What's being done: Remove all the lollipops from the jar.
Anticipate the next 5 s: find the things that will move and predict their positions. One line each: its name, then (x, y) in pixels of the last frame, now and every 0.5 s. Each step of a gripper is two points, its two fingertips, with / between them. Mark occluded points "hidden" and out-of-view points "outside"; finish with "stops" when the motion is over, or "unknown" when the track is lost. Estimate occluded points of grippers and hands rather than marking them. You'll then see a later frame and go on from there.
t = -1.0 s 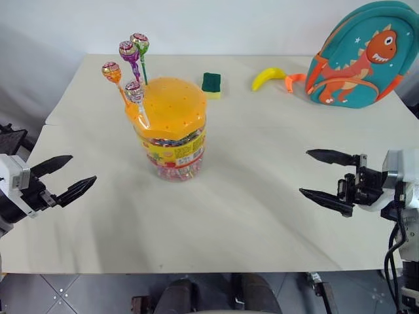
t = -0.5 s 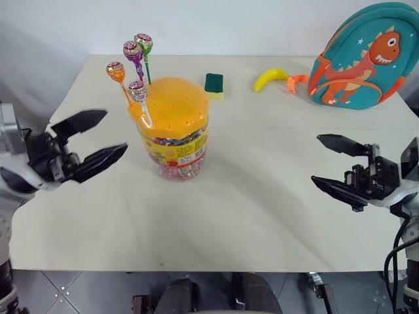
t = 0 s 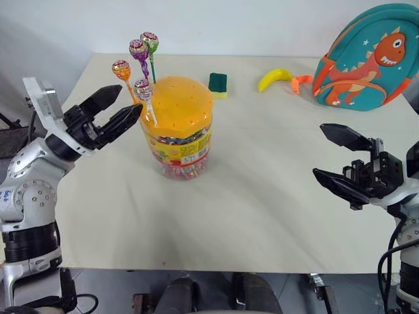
orange lollipop: (124, 80) (110, 86) (51, 111) (50, 215) (50, 213) (55, 212) (59, 210) (56, 210) (58, 209) (56, 210) hidden
white lollipop: (147, 101) (142, 102) (134, 107) (148, 103) (139, 105) (141, 101) (144, 95) (128, 76) (83, 165) (90, 200) (102, 205)
purple lollipop: (141, 62) (136, 63) (120, 69) (136, 65) (130, 67) (133, 67) (138, 66) (139, 66) (139, 65) stops
green lollipop: (151, 54) (144, 55) (126, 58) (145, 56) (138, 58) (141, 58) (146, 57) stops
left gripper: (122, 86)/(143, 105) (117, 86)/(122, 90) (58, 110)/(60, 113) (56, 211)/(59, 213) (39, 199)/(56, 209) (67, 160)/(80, 172) (120, 126)/(128, 133) (147, 85)/(151, 89) (95, 172)/(98, 173) (87, 195)/(98, 198) (93, 170)/(111, 175)
right gripper: (320, 126)/(313, 169) (325, 131)/(315, 174) (318, 130)/(310, 175) (295, 163)/(292, 203) (307, 158)/(304, 200) (311, 144)/(307, 187) (308, 136)/(301, 181) (305, 128)/(296, 175) (291, 139)/(287, 184) (282, 168)/(285, 215) (292, 167)/(293, 214)

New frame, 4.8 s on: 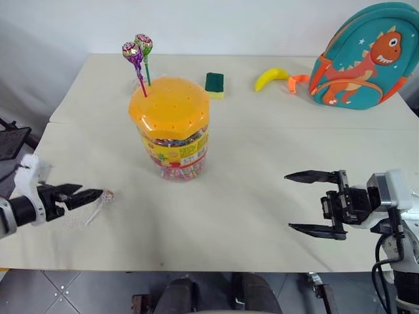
orange lollipop: hidden hidden hidden (60, 208) (59, 209) (55, 215) (63, 207) hidden hidden hidden (58, 214)
white lollipop: (101, 205) (103, 205) (106, 205) (107, 205) (106, 205) (103, 207) (109, 202) (108, 203) (107, 204) (106, 206) (104, 207)
purple lollipop: (135, 65) (137, 65) (140, 64) (120, 98) (82, 171) (92, 184) (102, 180) (100, 181) (99, 182) (98, 183) (96, 184)
green lollipop: (145, 56) (146, 56) (148, 55) (148, 56) (147, 58) (141, 59) (153, 57) (149, 54) (133, 60) (93, 124) (53, 188)
left gripper: (83, 186)/(103, 191) (109, 146)/(123, 150) (135, 105)/(142, 109) (126, 112)/(129, 115) (83, 179)/(86, 181) (89, 191)/(92, 193) (92, 108)/(101, 124) (133, 83)/(139, 92) (145, 75)/(149, 78) (103, 135)/(107, 137) (61, 194)/(64, 196)
right gripper: (284, 177)/(288, 224) (305, 152)/(301, 198) (325, 128)/(314, 171) (329, 117)/(315, 160) (303, 139)/(296, 184) (285, 179)/(290, 228) (336, 119)/(328, 166) (338, 116)/(326, 161) (332, 118)/(320, 163) (300, 140)/(297, 185) (268, 162)/(275, 207)

